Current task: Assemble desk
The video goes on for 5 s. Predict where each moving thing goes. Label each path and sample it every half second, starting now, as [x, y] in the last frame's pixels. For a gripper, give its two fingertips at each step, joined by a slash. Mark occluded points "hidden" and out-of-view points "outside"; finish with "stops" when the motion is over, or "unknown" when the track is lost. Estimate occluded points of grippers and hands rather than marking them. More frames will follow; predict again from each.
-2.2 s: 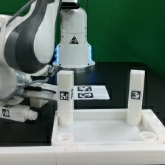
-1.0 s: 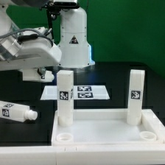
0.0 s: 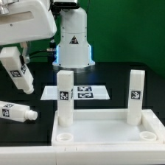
white desk leg: [18, 70] [51, 59] [75, 55] [95, 63] [121, 74] [140, 86] [153, 92] [153, 97] [153, 102] [153, 104] [152, 106]
gripper: [9, 65]/[21, 63] [33, 45]/[49, 44] [64, 45]/[79, 43] [111, 60]/[128, 59] [109, 60]/[126, 60] [128, 74]/[145, 73] [151, 81]/outside [149, 82]/[164, 81] [145, 89]/[161, 89] [149, 92]/[164, 92] [144, 94]/[160, 94]

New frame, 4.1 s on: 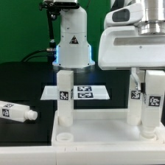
white desk leg: [153, 103] [153, 104] [152, 106] [151, 108] [152, 108] [152, 108] [151, 107] [150, 107] [151, 108] [149, 108] [149, 108]
gripper: [146, 92]/[162, 92] [149, 93]/[164, 92] [144, 94]/[160, 94] [144, 98]/[159, 98] [135, 95]/outside [130, 94]/outside [139, 93]/[164, 95] [143, 93]/[158, 96] [142, 95]/[148, 98] [140, 91]/[156, 98] [137, 89]/outside

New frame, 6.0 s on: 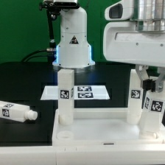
white desk leg: [154, 107] [154, 108] [154, 108] [154, 108] [154, 108] [153, 108] [152, 108] [151, 109] [152, 110] stops
gripper: [148, 89]/[156, 91] [149, 94]/[149, 94] [153, 88]/[160, 89] [138, 84]/outside [138, 90]/outside [147, 91]/[163, 92] [151, 90]/[164, 94] [161, 93]/[164, 96] [152, 90]/outside [142, 92]/outside [141, 94]/outside

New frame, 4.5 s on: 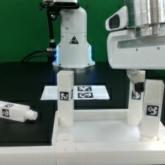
gripper: [142, 92]/outside [141, 94]/outside [144, 93]/[158, 95] [148, 93]/[154, 97] [140, 91]/[164, 96] [134, 91]/outside [139, 92]/outside [142, 92]/[156, 94] [146, 91]/[150, 95] [133, 89]/[163, 93] [133, 92]/outside

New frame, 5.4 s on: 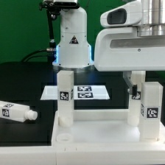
gripper: [137, 95]/outside [142, 95]/[158, 96] [149, 93]/[154, 96] [145, 91]/[160, 98] [139, 92]/outside [134, 96]/outside [141, 95]/[157, 97] [145, 94]/[152, 97] [153, 94]/[153, 98] [154, 94]/outside [147, 95]/outside

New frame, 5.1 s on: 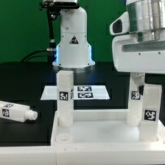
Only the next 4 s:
white desk leg: [151, 114] [151, 114] [148, 113] [146, 109] [135, 110] [124, 111] stops
white desk top with attached legs: [103, 129] [103, 129] [102, 129] [101, 125] [94, 125] [88, 124] stops
gripper: [144, 95]/outside [134, 97]/outside [145, 97]/[159, 99] [154, 95]/[156, 98] [158, 95]/[154, 99] [163, 85]/[160, 91] [152, 74]/[149, 77] [149, 75]/[147, 78] [122, 70]/[122, 70]

